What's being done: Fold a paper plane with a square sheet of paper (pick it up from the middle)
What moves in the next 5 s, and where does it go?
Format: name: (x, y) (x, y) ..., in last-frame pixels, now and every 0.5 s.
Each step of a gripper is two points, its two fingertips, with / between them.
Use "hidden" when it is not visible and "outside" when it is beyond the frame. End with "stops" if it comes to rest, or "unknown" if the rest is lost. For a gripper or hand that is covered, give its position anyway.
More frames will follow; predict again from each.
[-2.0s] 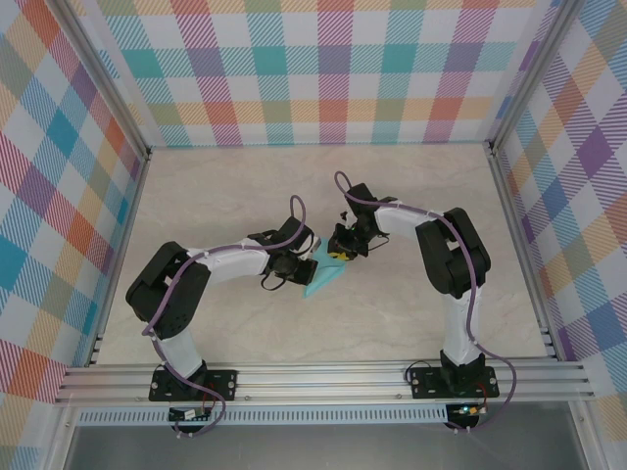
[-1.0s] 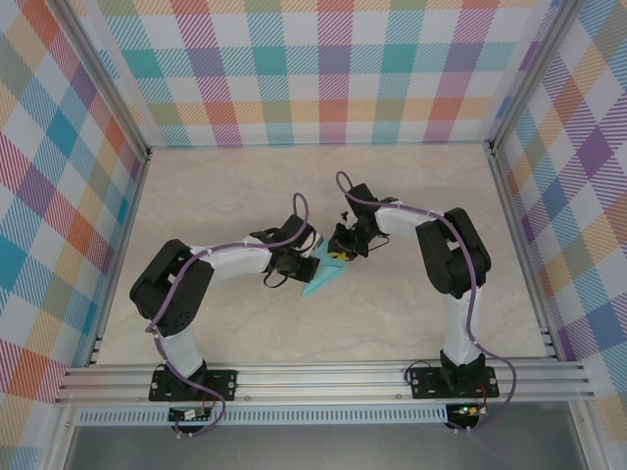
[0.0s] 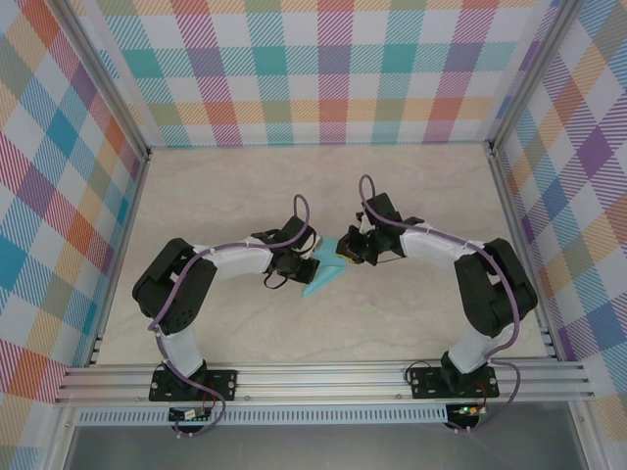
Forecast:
robot's right gripper: (336, 254)/(338, 255) (320, 271)/(321, 272) (323, 276)/(325, 277) (325, 276)/(327, 278) (328, 254)/(331, 256) (330, 259)/(333, 260) (330, 259)/(333, 260) (332, 255)/(335, 257) (317, 279)/(318, 279) stops

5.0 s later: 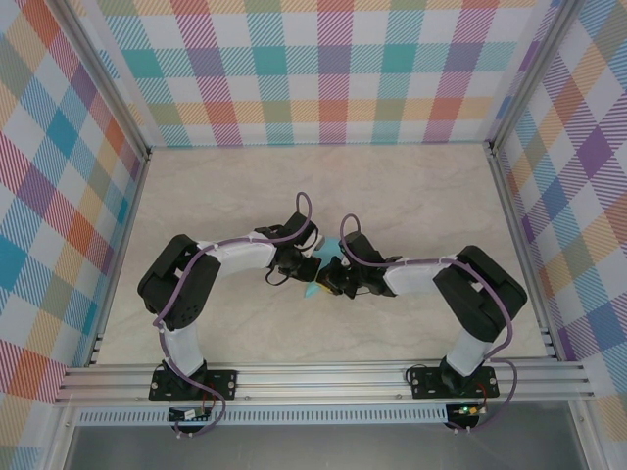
robot's right gripper: (317, 282)/(318, 283) (319, 286)/(320, 287) (311, 290)/(313, 291) (309, 290)/(310, 291) (307, 293)/(308, 294) (327, 269)/(328, 270) (330, 276)/(332, 278) (337, 270)/(339, 271) (339, 271)/(340, 272) (336, 268)/(339, 270) (324, 266)/(327, 268)

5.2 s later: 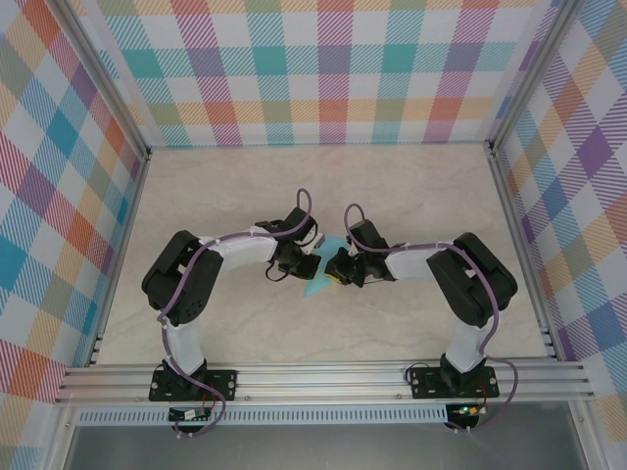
robot's left gripper: (311, 274)/(311, 274) (311, 274)/(311, 274) (311, 274)/(311, 274) (311, 274)/(311, 274) (311, 274)/(311, 274) (311, 274)/(311, 274) (311, 274)/(311, 274) (299, 257)/(306, 258) (322, 281)/(325, 280) (319, 287)/(321, 286) (315, 286)/(316, 286)
robot's right gripper: (326, 273)/(328, 275) (323, 271)/(325, 272) (318, 281)/(320, 283) (330, 272)/(331, 274) (336, 265)/(338, 267) (338, 265)/(340, 267) (328, 271)/(330, 273) stops

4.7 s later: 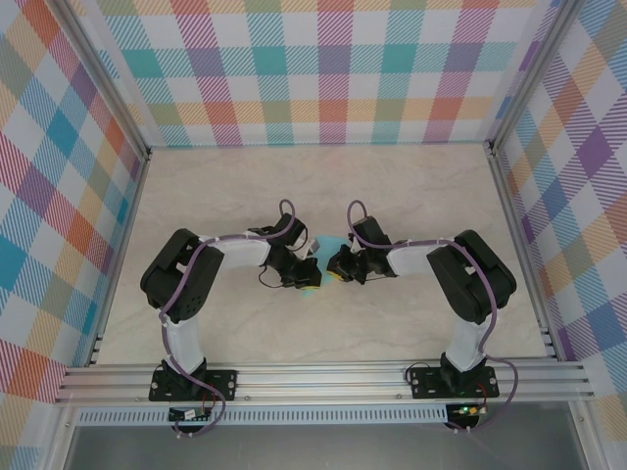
robot's left gripper: (318, 286)/(319, 286) (313, 287)/(315, 287) (316, 282)/(319, 282) (316, 284)/(320, 283) (314, 290)/(317, 289) (308, 292)/(311, 292) (300, 296)/(302, 295) (301, 276)/(306, 275) (311, 268)/(315, 267) (309, 269)/(312, 269) (300, 270)/(311, 270)
robot's right gripper: (328, 270)/(330, 272) (328, 271)/(329, 272) (328, 271)/(329, 272) (328, 271)/(329, 273) (328, 271)/(329, 272) (328, 271)/(329, 273) (327, 271)/(329, 273) (329, 266)/(333, 269) (337, 263)/(347, 270) (328, 264)/(335, 270) (325, 266)/(327, 268)

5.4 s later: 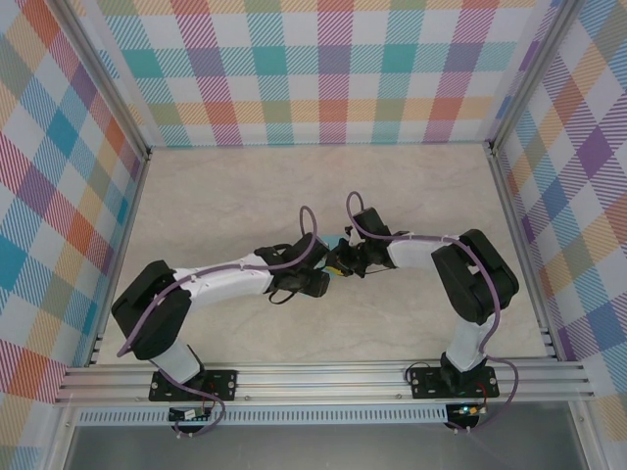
robot's left gripper: (308, 279)/(322, 284) (306, 281)/(318, 286) (307, 279)/(315, 283) (311, 282)/(312, 282) stops
robot's right gripper: (325, 266)/(327, 267) (326, 267)/(328, 268) (325, 265)/(327, 267) (324, 264)/(327, 267) (329, 258)/(337, 263) (332, 253)/(341, 258) (321, 262)/(326, 265) (315, 259)/(319, 261) stops

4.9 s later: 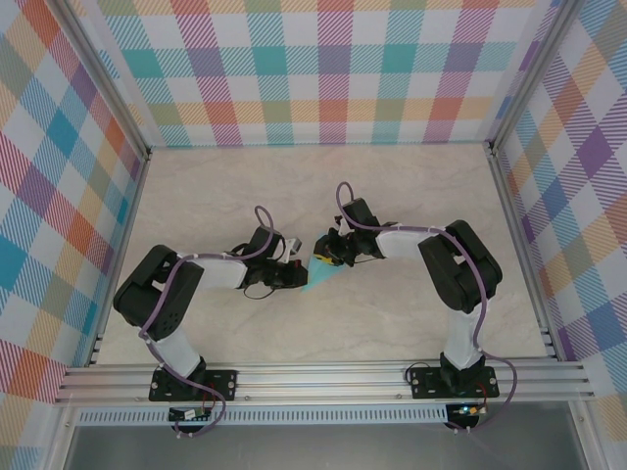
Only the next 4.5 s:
robot's right gripper: (314, 254)/(318, 257) (321, 250)/(326, 253) (315, 255)/(318, 258) (316, 256)/(320, 259) (320, 242)/(325, 246) (311, 251)/(316, 254) (312, 253)/(317, 257) (314, 244)/(320, 249) (307, 247)/(313, 252) (307, 251)/(312, 255)

